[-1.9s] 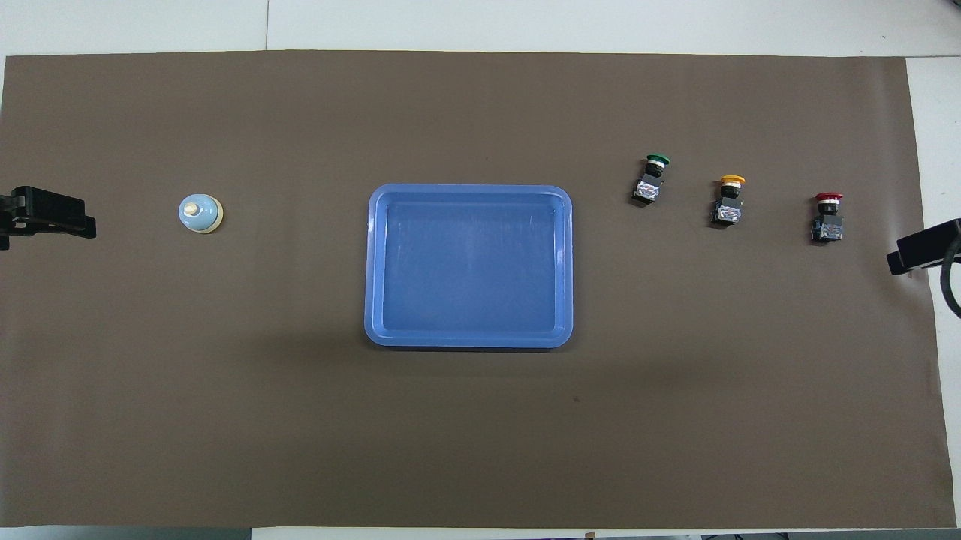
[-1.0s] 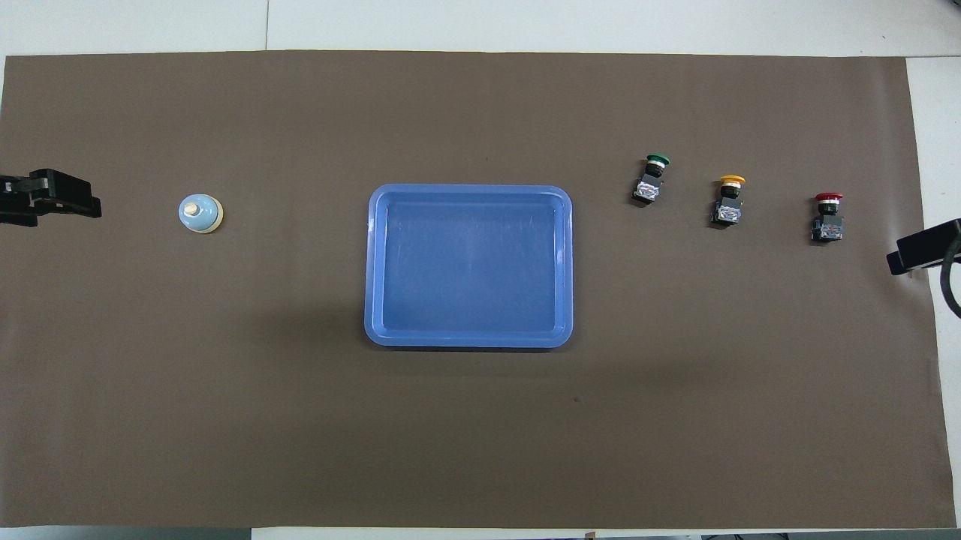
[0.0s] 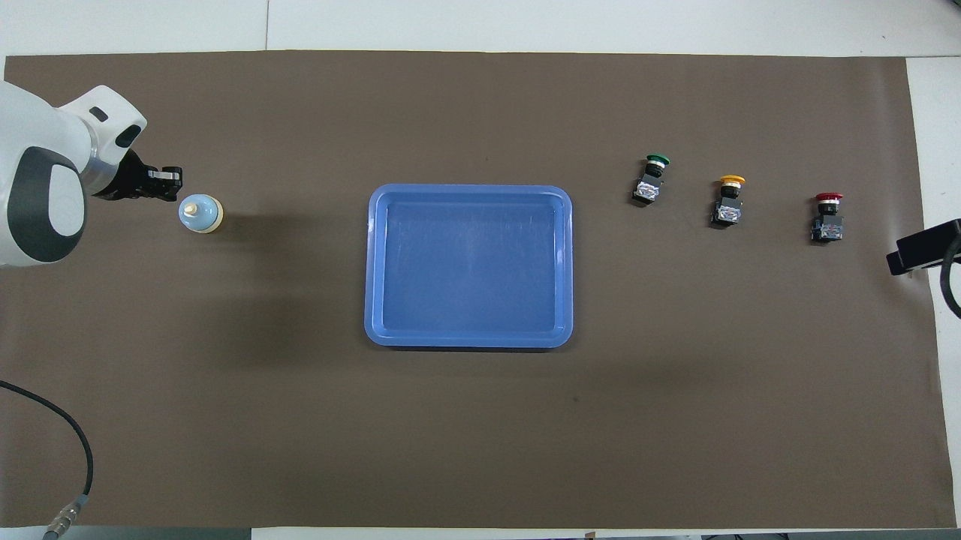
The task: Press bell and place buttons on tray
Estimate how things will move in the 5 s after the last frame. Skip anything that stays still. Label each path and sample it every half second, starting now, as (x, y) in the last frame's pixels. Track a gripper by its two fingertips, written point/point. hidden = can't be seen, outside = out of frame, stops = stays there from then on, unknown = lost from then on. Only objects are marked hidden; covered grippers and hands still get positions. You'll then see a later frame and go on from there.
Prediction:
robot's left gripper: (164, 194)/(163, 195) (169, 203)/(169, 203) (180, 210)/(179, 210) (180, 210)/(180, 210) (142, 206)/(141, 206) (96, 227)/(45, 230) (110, 242)/(29, 244) (116, 248)/(35, 249) (118, 258)/(37, 259) (118, 257)/(37, 263) (105, 257)/(25, 264)
robot's right gripper: outside/(899, 263) outside/(899, 263) outside/(899, 263) outside/(899, 263) outside/(899, 263) outside/(898, 263) outside/(897, 262) (955, 240)/(873, 249) (916, 228)/(849, 231) (881, 220)/(820, 222) (880, 213)/(822, 213)

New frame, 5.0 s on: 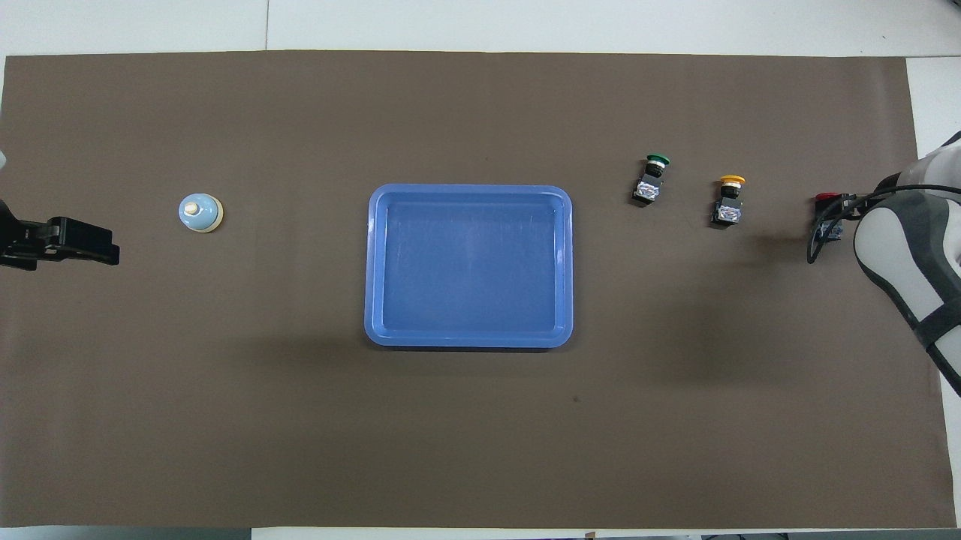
red-capped push button: (827, 218) (825, 218) (821, 217) (821, 209) (777, 193) (658, 199) (560, 232) (519, 257) (522, 266) stops
robot's right gripper: (879, 213)/(821, 213) (856, 211)/(802, 211) (834, 213)/(808, 213) (832, 211)/(809, 210) (806, 186)/(780, 184) (662, 205)/(635, 199) (553, 240)/(529, 232) (535, 264)/(513, 256) (546, 269)/(508, 254) (635, 215)/(581, 190) (685, 191)/(634, 171)

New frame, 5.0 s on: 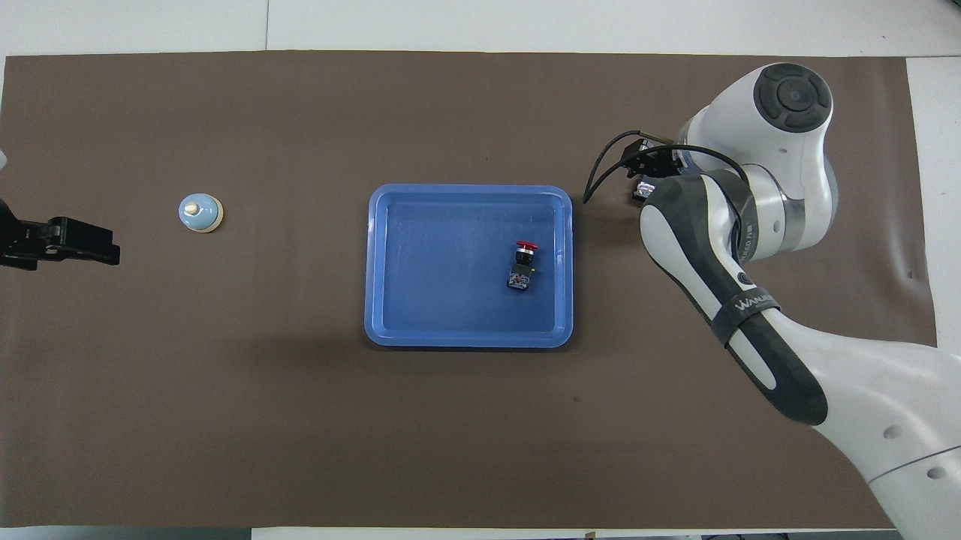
green-capped push button: (650, 179) (650, 179) (650, 179) (650, 179) hidden hidden hidden hidden (467, 274) stops
robot's right gripper: (684, 191)/(632, 170) (673, 187)/(625, 168) (660, 192)/(635, 182) (654, 185)/(633, 177) (541, 228)/(517, 222) (476, 267)/(453, 261) (481, 278)/(459, 272) (492, 289)/(447, 274) (559, 242)/(505, 218) (721, 192)/(661, 174) (787, 204)/(730, 192)

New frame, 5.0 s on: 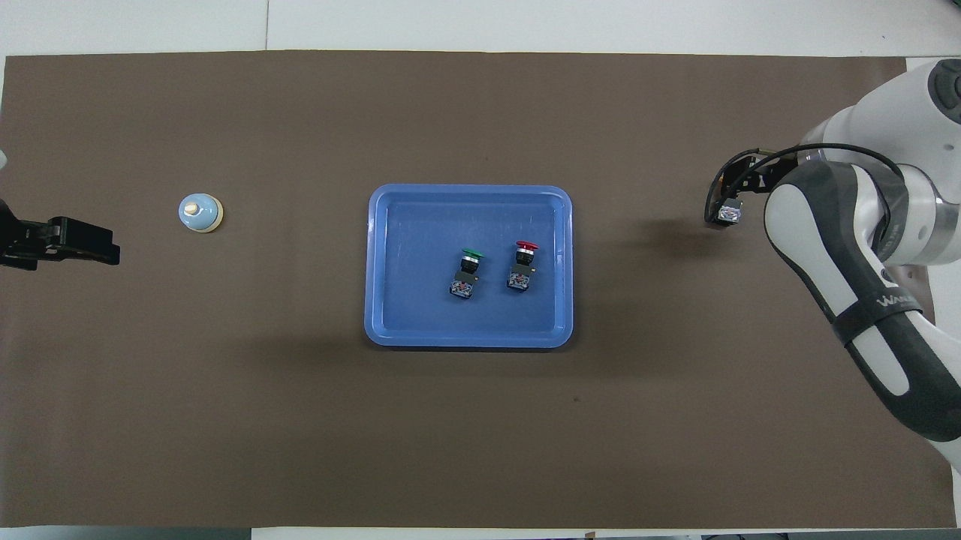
yellow-capped push button: (728, 201) (728, 201) (728, 201) (728, 201) (688, 180) (574, 193) hidden hidden hidden hidden hidden
robot's right gripper: (787, 201)/(730, 189) (774, 219)/(722, 208) (760, 219)/(710, 209) (743, 216)/(721, 212) (713, 198)/(688, 196) (594, 215)/(567, 211) (486, 253)/(461, 246) (430, 270)/(406, 262) (429, 290)/(406, 284) (444, 296)/(398, 279) (550, 229)/(492, 200)

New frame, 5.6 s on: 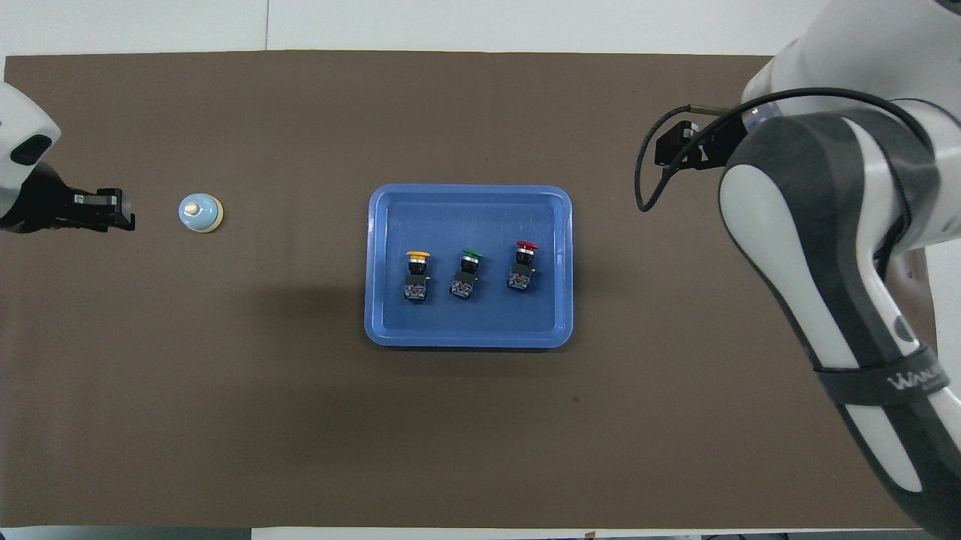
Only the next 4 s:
robot's left gripper: (121, 225)/(88, 228) (150, 187)/(149, 187) (162, 187)/(162, 188) (172, 200)/(172, 200) (180, 204)/(179, 204) (174, 202)/(171, 203) (130, 188)/(68, 195) (92, 215)/(9, 223) (97, 237)/(15, 245)
robot's right gripper: (738, 181)/(667, 170) (874, 197)/(795, 197) outside/(900, 257) outside/(902, 278) outside/(879, 253) outside/(884, 253) stops

